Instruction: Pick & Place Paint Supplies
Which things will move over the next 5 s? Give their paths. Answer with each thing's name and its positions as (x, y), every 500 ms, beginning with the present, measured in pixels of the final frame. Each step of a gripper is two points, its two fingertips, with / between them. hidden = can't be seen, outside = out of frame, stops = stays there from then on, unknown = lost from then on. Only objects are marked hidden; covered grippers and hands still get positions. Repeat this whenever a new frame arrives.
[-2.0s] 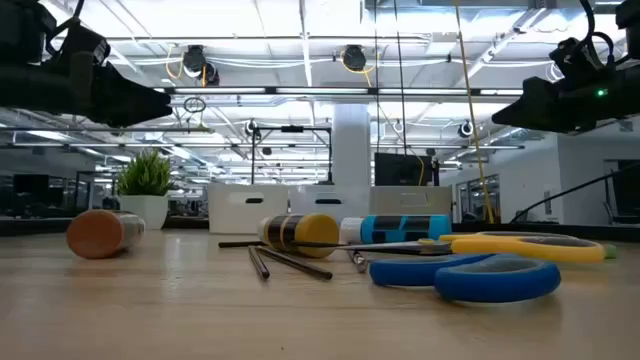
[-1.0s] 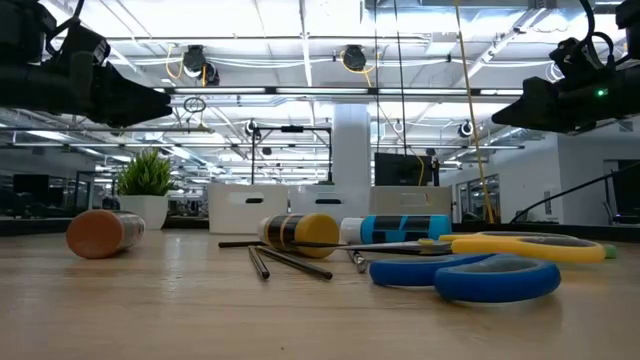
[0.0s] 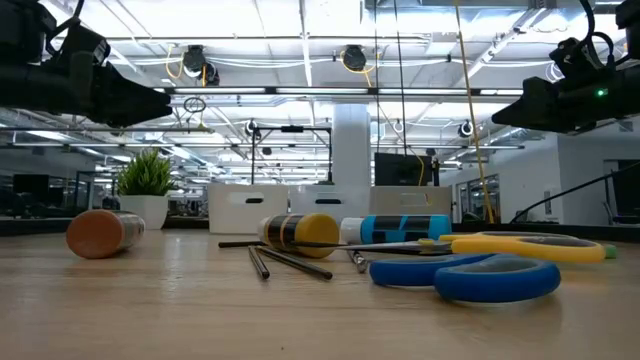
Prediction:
robot's right gripper: (494, 118)/(510, 119) (494, 118)/(510, 119) (494, 118)/(510, 119) (494, 118)/(510, 119) (494, 118)/(510, 119) (494, 118)/(510, 119) (494, 118)/(510, 119) (489, 106)/(503, 122) (488, 76)/(495, 105) (465, 70)/(461, 104) (408, 193)/(410, 197)

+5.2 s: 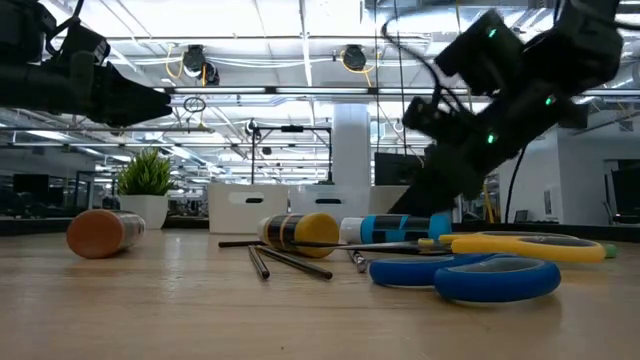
red paint bottle: hidden hidden (346, 101) (339, 86) (331, 71) (330, 68) (324, 67) (290, 57) (252, 116) (237, 184) (237, 200)
robot's left gripper: (173, 109)/(170, 99) (173, 79)/(165, 54) (169, 60)/(160, 23) (247, 64)/(248, 26) (316, 68)/(319, 48) (316, 51)/(316, 31) (314, 50)/(315, 43) (279, 33)/(284, 27) (245, 94)/(252, 94) (234, 174)/(241, 175) (238, 188)/(245, 189)
robot's right gripper: (383, 214)/(389, 209) (381, 228)/(385, 223) (339, 89)/(343, 92) (325, 66)/(326, 74) (325, 63)/(326, 69) (325, 65)/(326, 71) (325, 64)/(326, 71) (330, 108)/(333, 114) (333, 120)/(335, 127) stops

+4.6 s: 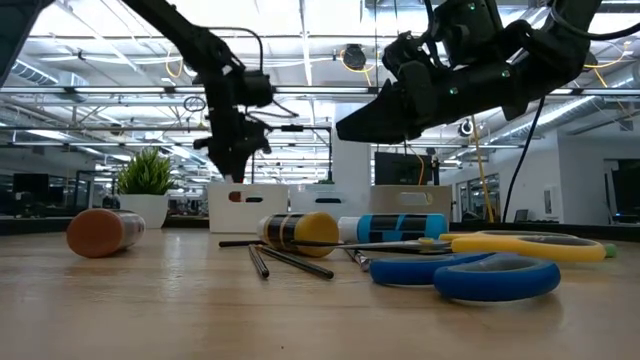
blue paint bottle: (394, 230) (394, 230) (394, 230) (394, 230) (394, 230) (395, 230) (393, 228) (330, 119) (329, 105) (327, 94) (313, 89)
robot's left gripper: (234, 183)/(241, 184) (237, 188)/(244, 189) (234, 186)/(245, 190) (249, 132)/(261, 131) (278, 97)/(287, 89) (283, 68)/(288, 53) (282, 47)/(282, 27) (289, 67)/(288, 46) (296, 89)/(292, 68) (310, 77)/(306, 58) (289, 76)/(287, 63)
robot's right gripper: (333, 118)/(335, 125) (333, 119)/(335, 126) (333, 119)/(335, 126) (344, 140)/(344, 145) (389, 160)/(383, 166) (394, 245)/(393, 234) (392, 232)/(393, 230) (323, 120)/(326, 125) (318, 90)/(320, 98) (318, 90)/(321, 98) (319, 95)/(323, 107)

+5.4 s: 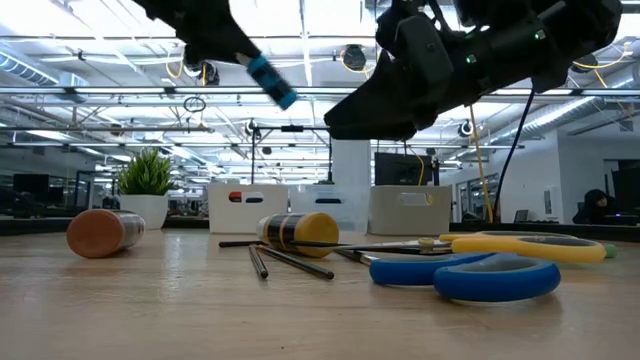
blue paint bottle: (268, 79) (266, 131) (262, 164) (259, 192) (257, 205) (256, 206) (256, 206) (256, 206) (256, 206) hidden hidden
yellow paint bottle: (299, 234) (299, 234) (299, 234) (299, 234) (299, 234) (299, 234) (299, 234) (296, 233) (285, 231) (273, 219) (271, 195)
robot's left gripper: (254, 61)/(257, 53) (257, 116)/(263, 116) (265, 173)/(271, 173) (267, 187)/(274, 187) (262, 175)/(280, 176) (270, 83)/(286, 65) (251, 40)/outside (159, 15)/outside (140, 19)/outside (143, 1)/outside (151, 1)/outside
robot's right gripper: (322, 108)/(327, 121) (321, 116)/(328, 128) (325, 129)/(332, 138) (325, 129)/(332, 139) (325, 129)/(332, 139) (335, 110)/(336, 130) (302, 120)/(312, 135) (316, 202)/(333, 201) (298, 225)/(316, 219) (287, 232)/(302, 225) (289, 176)/(297, 174)

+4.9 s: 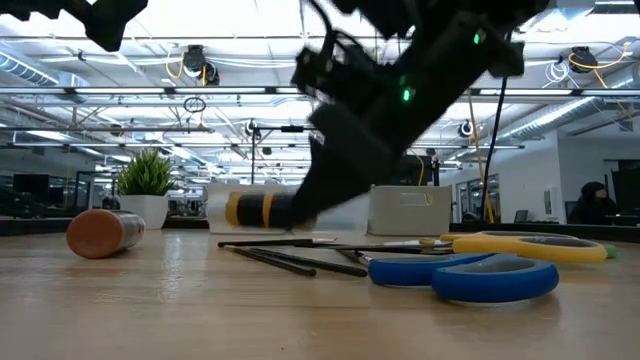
yellow paint bottle: (263, 210) (302, 135) (340, 59) (348, 46) (348, 48) (343, 44) (330, 33) (273, 20) (261, 77) (260, 162) (264, 190)
robot's left gripper: (146, 0)/outside outside (243, 21)/outside (290, 20)/outside (321, 38)/outside (320, 21)/(317, 1) (310, 20)/(309, 5) outside (249, 56)/(255, 52) (258, 138)/(265, 137) (265, 167)/(272, 166)
robot's right gripper: (286, 203)/(295, 200) (331, 104)/(337, 106) (363, 43)/(363, 56) (364, 43)/(363, 56) (364, 47)/(363, 60) (364, 46)/(363, 59) (362, 40)/(361, 56) (362, 40)/(361, 60) (355, 60)/(357, 79) stops

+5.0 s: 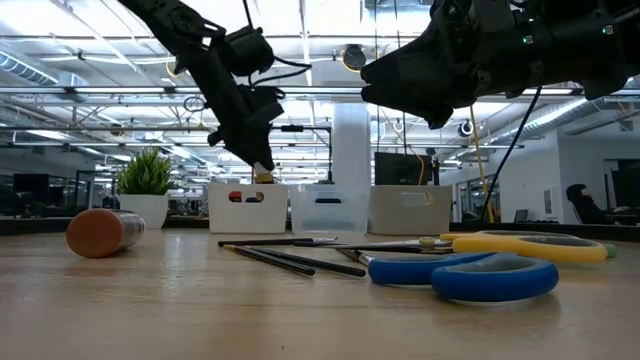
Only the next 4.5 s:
orange paint bottle: (105, 233) (105, 233) (105, 233) (105, 233) (105, 233) (157, 232) (188, 234) (209, 235) (236, 235) (240, 234)
thin black paintbrush: (270, 260) (270, 260) (270, 260) (270, 260) (270, 260) (270, 260) (279, 258) (294, 254) (302, 255) (291, 259)
robot's left gripper: (265, 167)/(272, 166) (267, 177)/(276, 175) (261, 146)/(281, 136) (186, 140)/(184, 106) (58, 231)/(38, 186) (181, 220)/(179, 184) (206, 188)/(197, 132) (207, 200)/(225, 177) (191, 259)/(213, 257) (210, 253)/(225, 252)
robot's right gripper: (357, 64)/(358, 82) (357, 65)/(358, 82) (358, 70)/(359, 86) (361, 68)/(361, 86) (359, 62)/(359, 80) (358, 61)/(359, 81) (360, 61)/(360, 82) (360, 65)/(360, 84) (360, 67)/(360, 86) (321, 120)/(326, 133)

